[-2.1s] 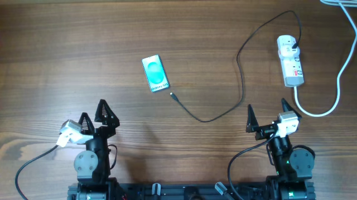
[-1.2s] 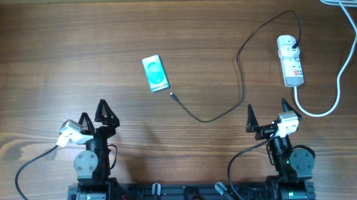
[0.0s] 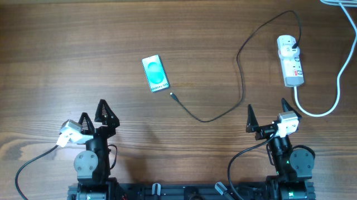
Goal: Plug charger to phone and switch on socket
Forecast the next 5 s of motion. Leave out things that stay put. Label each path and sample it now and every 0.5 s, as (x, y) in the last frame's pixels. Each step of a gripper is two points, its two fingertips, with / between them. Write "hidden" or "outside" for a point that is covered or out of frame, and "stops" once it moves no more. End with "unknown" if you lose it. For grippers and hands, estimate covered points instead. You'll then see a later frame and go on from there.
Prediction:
robot's left gripper: (85, 113)/(102, 100) (85, 113)/(102, 100) (84, 111)/(101, 99) (75, 116)/(96, 101) (100, 123)/(124, 104) (117, 116)/(117, 116) (131, 116)/(131, 116) (147, 75)/(148, 75) (154, 65)/(159, 64) (144, 67)/(168, 62) (145, 77)/(168, 72)

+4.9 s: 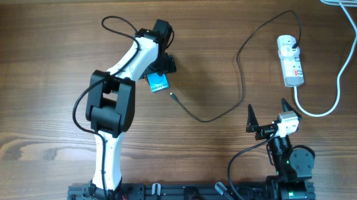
blue Galaxy phone: (156, 73) (156, 73) (156, 73) (156, 73) (156, 73) (156, 73) (156, 68) (156, 52) stops
robot's left gripper: (145, 76)/(168, 72) (144, 77)/(167, 69) (147, 79)/(170, 74) (145, 78)/(168, 72) (147, 77)/(165, 71) (149, 76)/(164, 71) (149, 71)/(164, 66) (148, 56)/(164, 49) stops
robot's right gripper: (250, 105)/(281, 99) (250, 105)/(281, 99) (250, 105)/(281, 99) (250, 105)/(281, 99) (250, 105)/(281, 99) (250, 105)/(281, 99) (250, 105)/(281, 99) (247, 105)/(278, 95) (223, 59)/(236, 52) (187, 60)/(195, 57) (166, 67)/(171, 63)

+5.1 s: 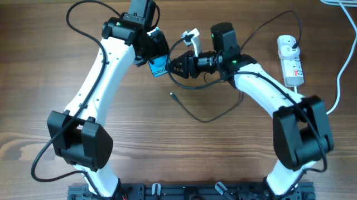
blue Galaxy phone: (156, 52) (155, 53) (154, 50) (154, 42) (152, 38) (151, 35) (150, 36) (152, 36) (152, 38) (141, 48) (145, 59)
robot's left gripper: (149, 57)/(165, 50) (149, 57)/(167, 49) (125, 48)/(148, 32) (136, 40)/(149, 33) (144, 29)/(154, 26) (147, 27)/(156, 25) (153, 39)/(160, 37) (160, 40)/(165, 39) (165, 39)/(166, 39) (143, 44)/(143, 43) (160, 58)/(160, 57)
robot's right gripper: (166, 68)/(171, 64) (167, 62)/(167, 62) (167, 57)/(167, 57) (168, 52)/(168, 52) (163, 37)/(163, 37) (160, 50)/(160, 50) (160, 54)/(160, 54) (160, 54)/(160, 54) (163, 52)/(160, 55) (188, 53)/(188, 66) (188, 73)/(195, 85)

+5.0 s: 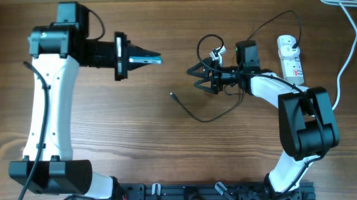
blue Galaxy phone: (145, 59) (185, 82) (191, 85) (177, 74) (139, 52) (140, 51) (137, 51) stops
robot's left gripper: (160, 58)/(160, 57) (195, 84)/(195, 83) (201, 90)/(202, 89) (164, 72)/(165, 71) (145, 51)/(146, 50) (153, 52)/(153, 52) (142, 53)/(143, 53) stops
robot's right gripper: (188, 73)/(195, 85) (190, 76)/(201, 86) (190, 76)/(202, 86) (196, 82)/(208, 91) (192, 79)/(210, 77) (190, 95)/(199, 87) (180, 105)/(184, 100) (169, 107)/(184, 90) (172, 103)/(181, 95) (178, 101)/(182, 97) (176, 101)/(180, 98)

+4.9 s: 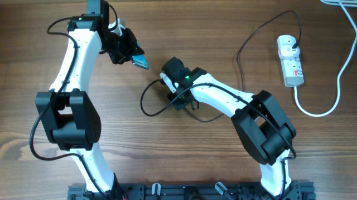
blue Galaxy phone: (136, 52) (136, 52) (136, 52) (138, 51) (155, 44) (172, 36) (174, 35) stops
black charger cable plug: (173, 96) (173, 96) (173, 96) (175, 95) (176, 86) (178, 76) (178, 69) (177, 62) stops
robot's left gripper: (142, 54)/(143, 53) (142, 54)/(143, 54) (142, 54)/(143, 54) (144, 53)/(144, 53) (159, 31)/(160, 31) (181, 39)/(181, 39) stops
robot's right gripper: (177, 102)/(181, 98) (178, 101)/(180, 99) (178, 100)/(178, 100) (175, 98)/(175, 98) (182, 86)/(182, 86) (181, 83)/(181, 83) (179, 74)/(179, 74) (178, 69)/(178, 69) (179, 66)/(179, 66) stops

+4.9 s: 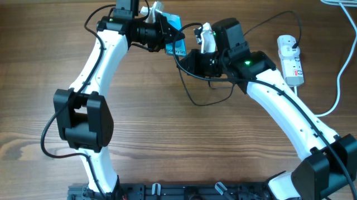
blue Galaxy phone: (174, 34) (177, 37) (182, 39) (189, 39) (206, 48) (203, 49) (196, 46) stops
black charger cable plug: (177, 59) (177, 64) (177, 69) (181, 71) (193, 79) (201, 76) (201, 72) (200, 73) stops
robot's left gripper: (183, 38)/(184, 38) (184, 40)/(185, 40) (193, 43)/(193, 43) (197, 43)/(197, 43) (215, 55)/(215, 55) (212, 47)/(212, 47) (204, 49)/(205, 49) (205, 51)/(206, 51) stops
robot's right gripper: (179, 64)/(179, 64) (178, 56)/(179, 56) (192, 85)/(209, 85) (190, 99)/(205, 94) (214, 111)/(230, 95) (200, 90)/(213, 86) (198, 80)/(211, 77) (200, 83)/(205, 82) (200, 79)/(201, 79) stops

